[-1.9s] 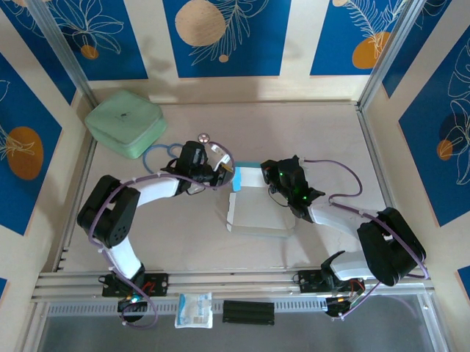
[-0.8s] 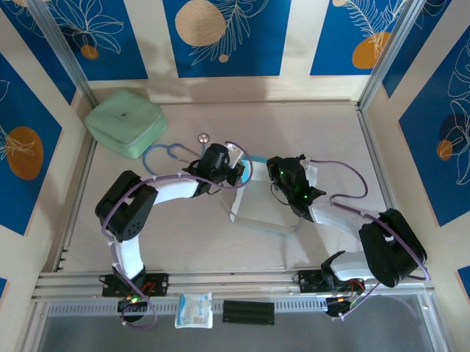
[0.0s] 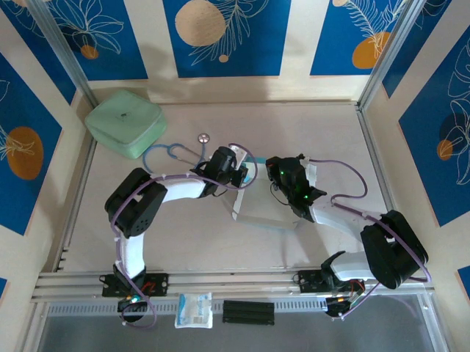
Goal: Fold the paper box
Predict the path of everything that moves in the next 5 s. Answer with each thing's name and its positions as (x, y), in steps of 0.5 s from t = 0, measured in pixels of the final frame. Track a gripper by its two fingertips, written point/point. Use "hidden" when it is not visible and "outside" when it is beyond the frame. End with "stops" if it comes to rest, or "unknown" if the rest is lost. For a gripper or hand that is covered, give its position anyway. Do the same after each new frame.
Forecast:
white and blue paper box: (271, 193) (271, 192) (271, 192) (272, 191) (271, 191) (268, 193) (264, 196) (261, 198) stops
robot's left gripper: (242, 169)/(244, 170) (239, 168)/(243, 170) (243, 167)/(243, 167) (242, 168)/(243, 168) (242, 168)/(243, 168) (232, 175)/(242, 180) (219, 172)/(237, 181) (205, 171)/(226, 165) (212, 178)/(232, 180) (213, 182)/(229, 185) (221, 179)/(229, 180)
robot's right gripper: (270, 161)/(270, 161) (270, 162)/(270, 162) (270, 162)/(270, 162) (270, 162)/(270, 162) (270, 162)/(270, 162) (267, 163)/(267, 163) (264, 161)/(264, 162) (256, 166)/(256, 167) stops

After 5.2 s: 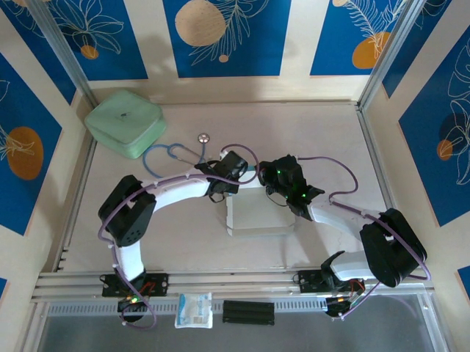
white and blue paper box: (261, 199) (261, 199) (261, 202) (260, 203) (260, 203) (259, 203) (260, 203) (257, 202) (254, 203) (253, 205) (253, 208)
robot's left gripper: (226, 180)/(229, 181) (225, 178)/(231, 180) (208, 174)/(225, 174) (216, 179)/(233, 173) (221, 178)/(237, 170) (225, 180)/(237, 173) (227, 179)/(237, 173) (226, 176)/(237, 171) (228, 172)/(239, 167) (225, 174)/(236, 170) (223, 180)/(233, 175)
robot's right gripper: (257, 166)/(258, 167) (258, 166)/(258, 166) (257, 166)/(258, 167) (263, 171)/(268, 181) (289, 152)/(302, 161) (278, 161)/(292, 167) (279, 167)/(290, 173) (278, 168)/(284, 172) (282, 169)/(292, 174) (281, 186)/(292, 192) (277, 204)/(290, 210)

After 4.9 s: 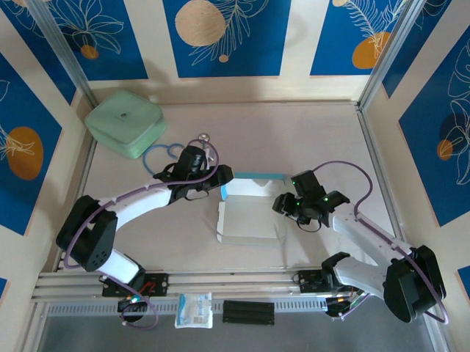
white and blue paper box: (253, 208) (256, 208) (260, 207) (258, 204) (257, 203) (257, 203) (257, 203) (246, 201) (235, 201) (225, 203) (220, 204)
robot's left gripper: (222, 180)/(232, 175) (225, 180)/(235, 176) (225, 181)/(235, 177) (225, 180)/(234, 176) (220, 177)/(232, 174) (211, 154)/(227, 158) (206, 159)/(222, 165) (204, 162)/(220, 167) (210, 159)/(223, 171) (222, 161)/(229, 184) (223, 170)/(229, 187)
robot's right gripper: (278, 207)/(290, 213) (276, 196)/(289, 201) (275, 192)/(290, 198) (271, 192)/(280, 194) (267, 191)/(278, 193) (301, 178)/(314, 183) (292, 174)/(301, 176) (283, 172)/(288, 172) (264, 178)/(265, 178) (257, 175)/(257, 175) (256, 175)/(256, 175)

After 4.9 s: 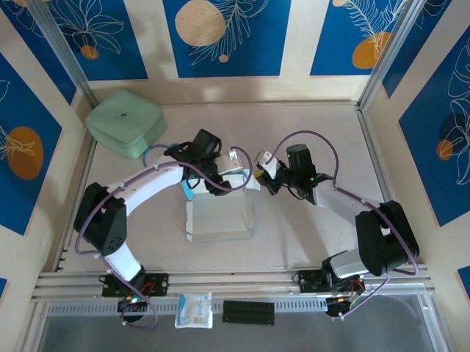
robot's left gripper: (224, 168)/(230, 187) (224, 171)/(227, 178) (223, 169)/(226, 175) stops
robot's right gripper: (256, 175)/(256, 175) (254, 172)/(254, 172) (247, 173)/(250, 171) (266, 166)/(270, 162) (263, 154)/(267, 152) (258, 163)/(261, 160) (253, 172)/(256, 168) (251, 175)/(252, 170) (246, 177)/(246, 172) (247, 179)/(247, 171) (251, 182)/(251, 174)

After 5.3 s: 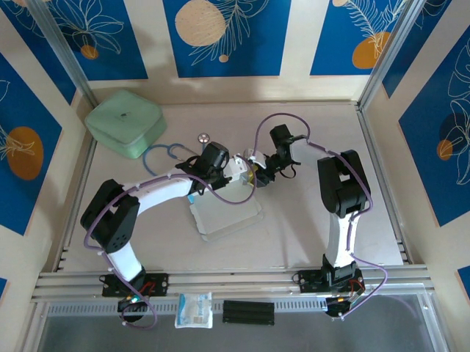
white and blue paper box: (224, 202) (223, 202) (219, 202) (210, 205) (209, 204) (206, 202) (202, 201) (198, 207) (199, 206) (204, 200) (231, 191)
robot's left gripper: (226, 168)/(228, 173) (226, 168)/(228, 173) (224, 168)/(227, 173) (215, 171)/(217, 176) (215, 171)/(216, 176) (214, 172)/(215, 176) (213, 163)/(221, 179) (192, 159)/(207, 168) (186, 189)/(197, 188) (208, 190)/(211, 190) (240, 195)/(241, 195)
robot's right gripper: (249, 184)/(250, 176) (249, 182)/(249, 176) (246, 181)/(246, 176) (236, 185)/(237, 180) (230, 184)/(232, 178) (228, 184)/(230, 177) (228, 176)/(230, 170) (232, 178)/(237, 171) (225, 171)/(227, 169) (236, 174)/(236, 174) (266, 168)/(267, 168)

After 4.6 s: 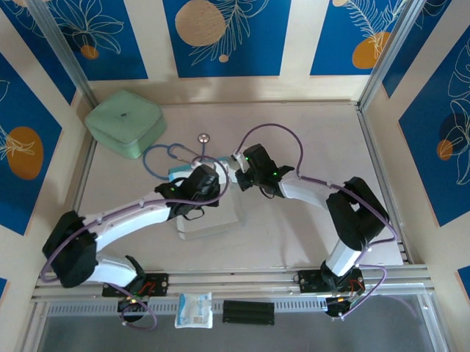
white and blue paper box: (206, 199) (238, 188) (241, 186) (244, 184) (244, 185) (244, 188) stops
robot's left gripper: (213, 191)/(214, 191) (248, 198)/(248, 198) (262, 207)/(263, 207) (265, 208)/(265, 208) (265, 208)/(265, 208) (250, 198)/(256, 199) (194, 165)/(214, 156) (211, 169)/(222, 161) (214, 167)/(223, 159) stops
robot's right gripper: (241, 172)/(241, 172) (270, 168)/(270, 168) (274, 170)/(274, 170) (276, 173)/(276, 173) (274, 180)/(274, 180) (274, 181)/(274, 181) (272, 180)/(272, 180) (270, 180)/(270, 180) (260, 181)/(266, 181) (264, 169)/(273, 167) (302, 167)/(309, 168)

